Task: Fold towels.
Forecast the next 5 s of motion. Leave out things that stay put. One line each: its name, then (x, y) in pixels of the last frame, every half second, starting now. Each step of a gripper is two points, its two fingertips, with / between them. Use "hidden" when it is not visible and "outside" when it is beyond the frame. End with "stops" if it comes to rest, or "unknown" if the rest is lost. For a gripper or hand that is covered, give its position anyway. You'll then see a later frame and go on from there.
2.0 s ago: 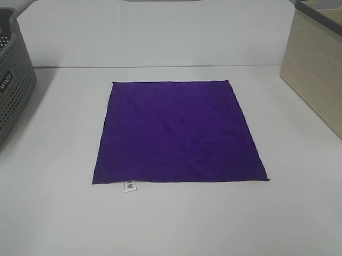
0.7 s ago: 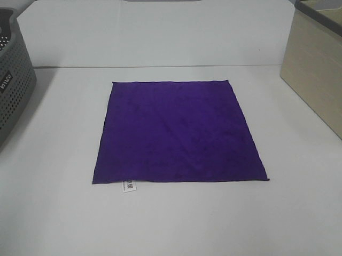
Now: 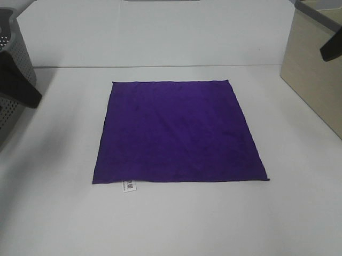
left gripper: (39, 102)/(0, 113) (60, 139)/(24, 146) (78, 144)/(47, 154) (85, 146)/(54, 158) (95, 150)/(63, 163) (104, 153)/(72, 167) (113, 156)/(80, 170) (145, 153)/(111, 164) (142, 155)/(121, 162) (140, 157)/(131, 160) (136, 159)/(133, 161)
right gripper: (323, 55)/(341, 75) (287, 110)/(321, 130) (267, 142)/(297, 164) (255, 147)/(284, 170) (255, 146)/(284, 169) (254, 145)/(283, 168) (253, 144)/(283, 167) (226, 142)/(256, 160) (229, 148)/(249, 160) (231, 154)/(241, 159) (233, 158)/(238, 160)

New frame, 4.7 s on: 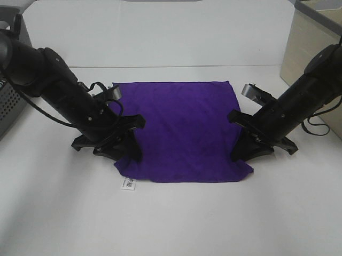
purple towel: (179, 133) (179, 133) (179, 134) (182, 124) (181, 102) (181, 93) (182, 95) (181, 97) (181, 97) (181, 97) (184, 97)
left gripper: (139, 158)/(134, 160) (135, 159)/(132, 161) (134, 159)/(130, 162) (126, 131)/(123, 133) (131, 85)/(128, 87) (144, 68)/(141, 70) (148, 75)/(144, 77) (146, 84)/(136, 85) (133, 86)/(115, 87) (110, 83)/(86, 87) (127, 90)/(112, 94)
right gripper: (232, 157)/(239, 159) (233, 159)/(238, 160) (231, 163)/(236, 164) (240, 149)/(244, 151) (238, 90)/(241, 92) (233, 68)/(236, 70) (232, 75)/(236, 76) (229, 86)/(248, 88) (236, 86)/(266, 87) (249, 72)/(282, 73) (250, 75)/(283, 76)

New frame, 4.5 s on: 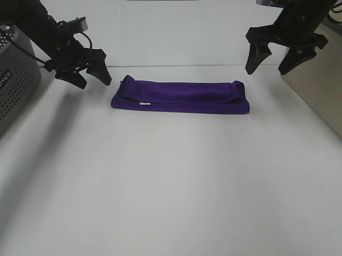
purple towel: (181, 97) (184, 97) (188, 98) (179, 97) (163, 97) (183, 101) (186, 101) (188, 102) stops
left gripper: (109, 83)/(84, 87) (126, 90)/(110, 94) (143, 97)/(136, 100) (138, 92)/(135, 95) (119, 79)/(115, 81) (177, 85)/(174, 87) (190, 83)/(187, 84) (190, 83)/(177, 82) (180, 78)/(158, 75) (108, 43)/(77, 37) (92, 35)/(60, 28)
right gripper: (249, 72)/(282, 73) (250, 75)/(283, 76) (250, 77)/(284, 78) (249, 78)/(282, 80) (246, 77)/(279, 81) (256, 42)/(292, 45) (260, 26)/(297, 30) (259, 23)/(296, 28) (251, 22)/(287, 28) (195, 37)/(225, 40) (169, 92)/(195, 92)

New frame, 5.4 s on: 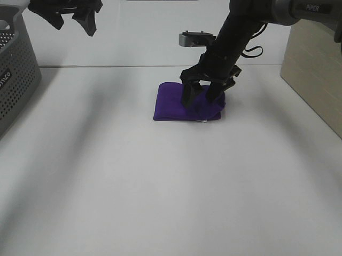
left gripper: (91, 35)/(59, 28) (91, 35)/(59, 29) (88, 32)/(56, 24) (74, 25)/(42, 16) outside outside outside outside outside outside outside
right gripper: (185, 106)/(211, 101) (197, 108)/(222, 102) (200, 75)/(226, 71) (201, 47)/(229, 44) outside outside outside outside outside outside outside

